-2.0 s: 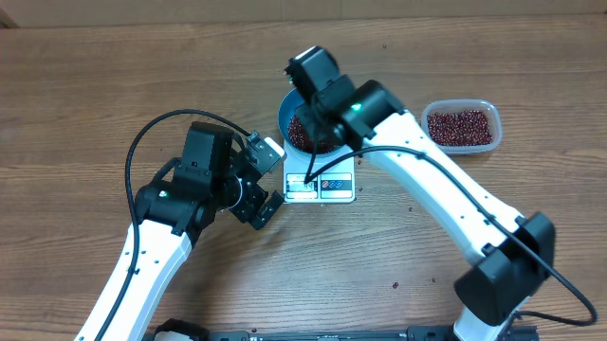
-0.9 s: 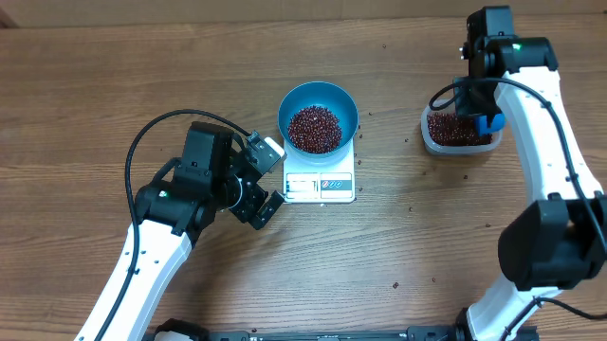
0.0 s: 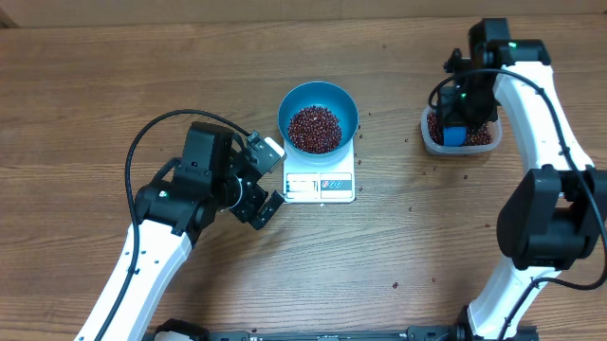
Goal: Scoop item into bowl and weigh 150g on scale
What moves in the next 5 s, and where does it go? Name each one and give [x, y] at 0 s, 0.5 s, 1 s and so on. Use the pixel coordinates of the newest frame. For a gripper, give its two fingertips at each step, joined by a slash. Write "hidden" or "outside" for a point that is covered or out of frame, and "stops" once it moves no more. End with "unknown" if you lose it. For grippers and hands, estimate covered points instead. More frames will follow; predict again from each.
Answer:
blue plastic scoop: [455, 128] [470, 124] [474, 120] [478, 117] [400, 102] [346, 100] [331, 109] hidden hidden [394, 71] [464, 107]
robot's right gripper: [445, 123]/[445, 123] [477, 119]/[477, 119] [494, 120]/[494, 120] [497, 115]/[497, 115] [434, 90]/[434, 90] [344, 102]/[344, 102] [335, 106]/[335, 106] [331, 99]/[331, 99] [329, 93]/[329, 93] [395, 74]/[395, 74] [478, 104]/[478, 104]

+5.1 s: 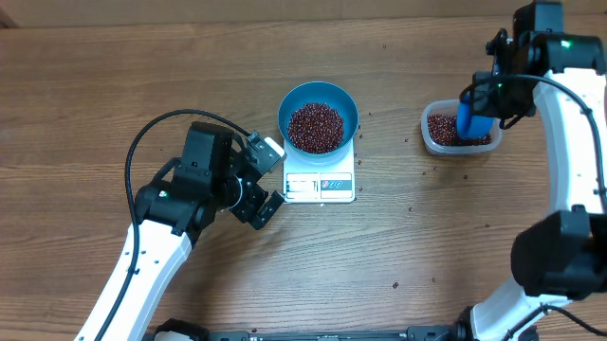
blue plastic scoop: [476, 116] [468, 123] [467, 122] [467, 120] [417, 97] [361, 81] [342, 78] [339, 76] stops
robot's right gripper: [479, 110]/[479, 110] [469, 119]/[469, 119] [455, 120]/[455, 120] [476, 119]/[476, 119] [466, 88]/[466, 88] [366, 84]/[366, 84] [347, 87]/[347, 87] stops

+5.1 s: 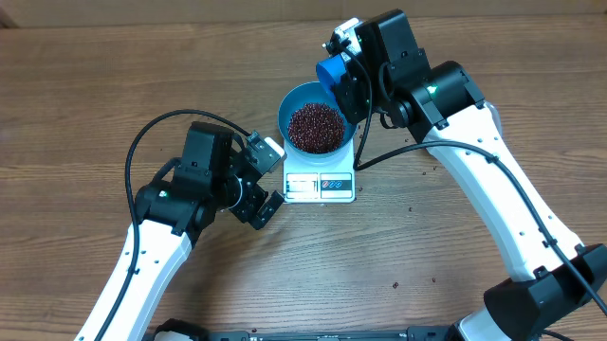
blue plastic scoop: [338, 76] [337, 78] [340, 79] [352, 80] [364, 76] [379, 72] [395, 71] [411, 72] [427, 74] [346, 94] [327, 103]
robot's right gripper: [346, 87]/[346, 87] [346, 88]/[346, 88] [343, 91]/[343, 91] [368, 81]/[368, 81] [368, 80]/[368, 80] [391, 73]/[391, 73] [483, 86]/[483, 86] [488, 101]/[488, 101] [448, 79]/[448, 79] [350, 96]/[350, 96] [329, 109]/[329, 109]

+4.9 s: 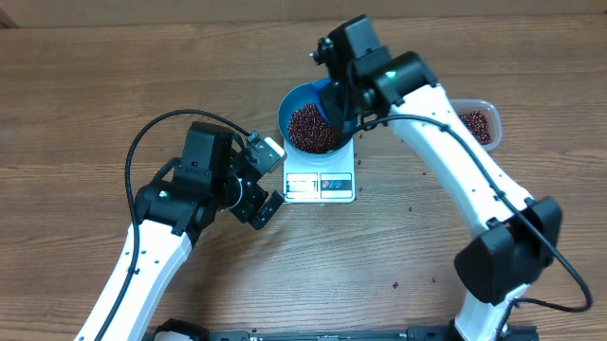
blue plastic scoop: [330, 101] [320, 106] [325, 106] [335, 102] [373, 88] [445, 86] [490, 106] [479, 133] [458, 164] [449, 192] [459, 203]
robot's right gripper: [333, 102]/[333, 102] [326, 109]/[326, 109] [317, 116]/[317, 116] [339, 100]/[339, 100] [381, 82]/[381, 82] [475, 87]/[475, 87] [494, 98]/[494, 98] [492, 104]/[492, 104] [462, 168]/[462, 168] [457, 193]/[459, 194] [460, 192]/[492, 219]

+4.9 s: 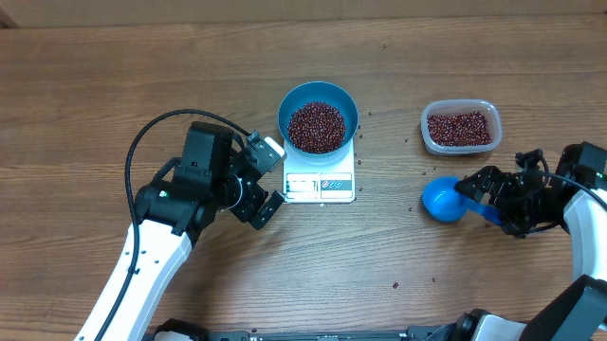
blue plastic scoop: [456, 202] [470, 207] stops
robot's left gripper: [246, 165]/[281, 198] [246, 165]/[281, 198] [246, 165]/[281, 198] [246, 165]/[281, 198] [246, 165]/[281, 198] [246, 165]/[281, 199] [246, 165]/[281, 198] [246, 165]/[281, 198] [246, 170]/[280, 203] [180, 145]/[232, 166] [168, 185]/[221, 198]
robot's right gripper: [457, 188]/[485, 212] [502, 169]/[541, 203] [469, 137]/[525, 151] [478, 149]/[539, 163] [504, 152]/[568, 164] [465, 177]/[518, 182] [446, 187]/[495, 189] stops

